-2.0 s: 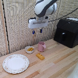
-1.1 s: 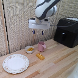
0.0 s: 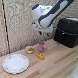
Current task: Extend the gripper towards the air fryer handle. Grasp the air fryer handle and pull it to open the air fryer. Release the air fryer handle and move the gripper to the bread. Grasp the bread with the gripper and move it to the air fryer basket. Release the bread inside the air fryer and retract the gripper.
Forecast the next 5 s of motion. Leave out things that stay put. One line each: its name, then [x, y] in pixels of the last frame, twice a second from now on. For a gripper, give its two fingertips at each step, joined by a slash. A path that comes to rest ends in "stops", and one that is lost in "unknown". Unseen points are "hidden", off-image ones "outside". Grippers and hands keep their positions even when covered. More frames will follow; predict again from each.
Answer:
gripper: [48, 35]/[42, 34] [50, 34]/[44, 32] [53, 35]/[48, 32] [57, 37]/[52, 34] [59, 38]/[54, 35] [60, 38]/[56, 36] [62, 37]/[58, 35] [66, 37]/[61, 35] [66, 37]/[61, 35] [65, 38]/[61, 36] [64, 38]/[62, 37]

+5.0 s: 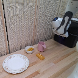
black air fryer basket: [67, 37] [66, 37] [63, 38] [62, 38] [61, 40] [61, 41] stops
gripper: [64, 38]/[62, 37] [62, 39]/[60, 38] [59, 39]/[57, 38] [55, 39]/[53, 38] [55, 41]/[53, 41] [54, 44]/[52, 43] [53, 42]/[50, 40] [52, 37]/[48, 35] [53, 32]/[48, 31] [54, 32]/[48, 32] [53, 36]/[46, 37]

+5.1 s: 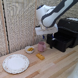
golden bread loaf: [40, 57] [40, 57] [40, 57] [40, 57] [40, 57] [40, 57] [40, 57] [40, 57] [40, 53] [40, 47] [39, 39]
gripper: [52, 37]/[45, 38] [48, 39]/[40, 40] [47, 40]/[40, 41] [49, 42]/[41, 44] [46, 45]/[40, 47] [45, 50]/[39, 52] [45, 54]/[39, 56] [44, 56]/[39, 58] [43, 56]/[39, 57] [42, 49]/[38, 50] [42, 39]/[37, 39]

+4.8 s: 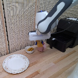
golden bread loaf: [39, 43] [40, 33] [45, 25] [50, 23] [55, 22] [57, 25] [60, 29] [60, 32] [58, 35] [56, 39] [55, 39]
gripper: [42, 43]/[37, 43] [43, 33]/[38, 33] [48, 25]/[43, 25] [54, 22]/[49, 21] [57, 24]/[53, 23] [59, 27]/[56, 26] [63, 30]/[60, 29] [60, 34]/[57, 33] [60, 37]/[57, 35] [58, 40]/[55, 38] [58, 40]/[54, 39]

